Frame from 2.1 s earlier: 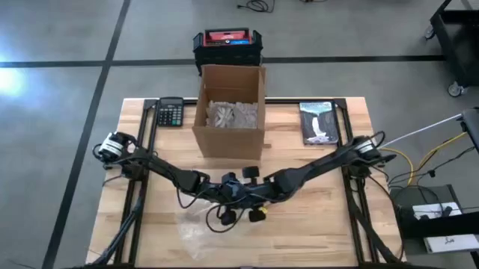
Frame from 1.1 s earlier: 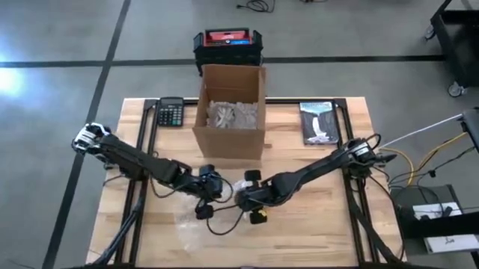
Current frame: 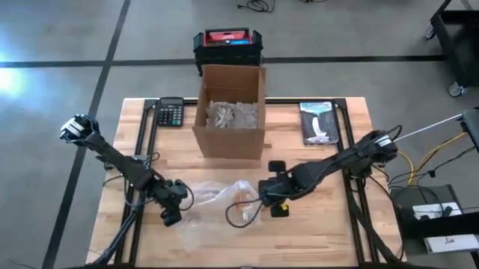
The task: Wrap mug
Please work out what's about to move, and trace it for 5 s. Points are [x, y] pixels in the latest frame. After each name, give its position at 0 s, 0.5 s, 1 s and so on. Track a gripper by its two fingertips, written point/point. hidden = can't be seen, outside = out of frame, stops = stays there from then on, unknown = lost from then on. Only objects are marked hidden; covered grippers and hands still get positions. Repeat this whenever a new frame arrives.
clear bubble wrap: [216, 211] [216, 211] [221, 207] [232, 203] [235, 203] stops
left gripper: [178, 204]/[177, 207] [184, 205]/[183, 208] [200, 206]/[198, 209] [227, 197]/[226, 200] [233, 194]/[232, 197] [234, 192]/[233, 195] [234, 191]/[233, 194] [229, 190]/[228, 194] [236, 194]/[235, 198] stops
right gripper: [262, 195]/[263, 200] [259, 198]/[259, 203] [254, 198]/[254, 203] [251, 198]/[251, 203] [248, 198]/[248, 203] [245, 199]/[245, 204] [242, 199]/[242, 205] [241, 200]/[242, 205] [241, 198]/[242, 203] [238, 197]/[239, 202] [233, 199]/[234, 204]

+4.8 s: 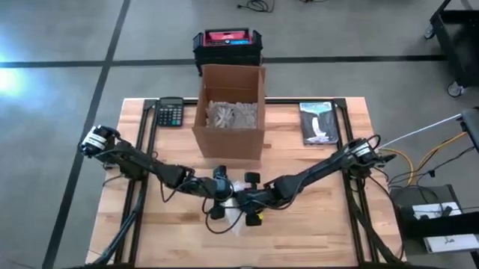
right gripper: [233, 199]/[234, 204] [234, 199]/[235, 204] [236, 199]/[237, 204] [234, 202]/[234, 207] [233, 202]/[234, 207] [234, 199]/[235, 204] [235, 197]/[236, 201] [233, 198]/[234, 203] [241, 194]/[242, 199] [241, 194]/[242, 200] [236, 196]/[238, 204]

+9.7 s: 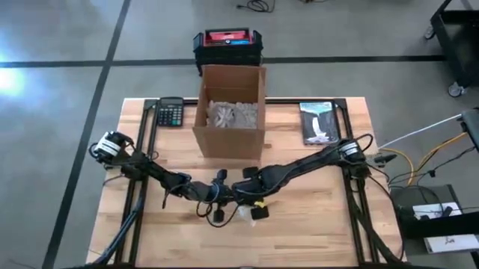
clear bubble wrap: [244, 203] [246, 202] [247, 201] [249, 201] [251, 200] [251, 195] [240, 151] [230, 100] [229, 105] stops
tan mug: hidden hidden hidden [248, 200] [250, 199] [251, 194] [239, 151] [230, 101] [227, 106] stops
left gripper: [241, 197]/[241, 199] [241, 197]/[241, 200] [241, 198]/[241, 200] [242, 199]/[241, 201] [242, 198]/[242, 200] [229, 194]/[229, 196] [209, 190]/[209, 192] stops
right gripper: [239, 193]/[244, 208] [241, 194]/[247, 208] [244, 195]/[250, 208] [246, 197]/[254, 208] [247, 197]/[252, 204] [249, 193]/[254, 200] [242, 151]/[245, 159] [233, 101]/[233, 109] [232, 100]/[233, 109] [239, 94]/[238, 106] [250, 92]/[249, 106]

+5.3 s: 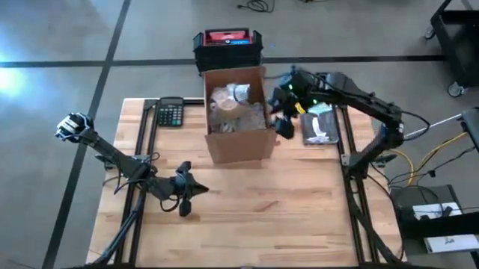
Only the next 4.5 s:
left gripper: [210, 188]/[210, 190] [210, 188]/[210, 190] [205, 174]/[205, 176] [200, 170]/[200, 172] [196, 165]/[196, 167] [194, 163]/[194, 164] [193, 160]/[193, 162] [193, 159]/[193, 161] [195, 161]/[195, 163] [196, 162]/[196, 164]
right gripper: [268, 102]/[269, 114] [290, 134]/[290, 143] [293, 144]/[293, 146] [295, 147]/[295, 148] [297, 149]/[297, 151] [298, 149]/[298, 151] stops

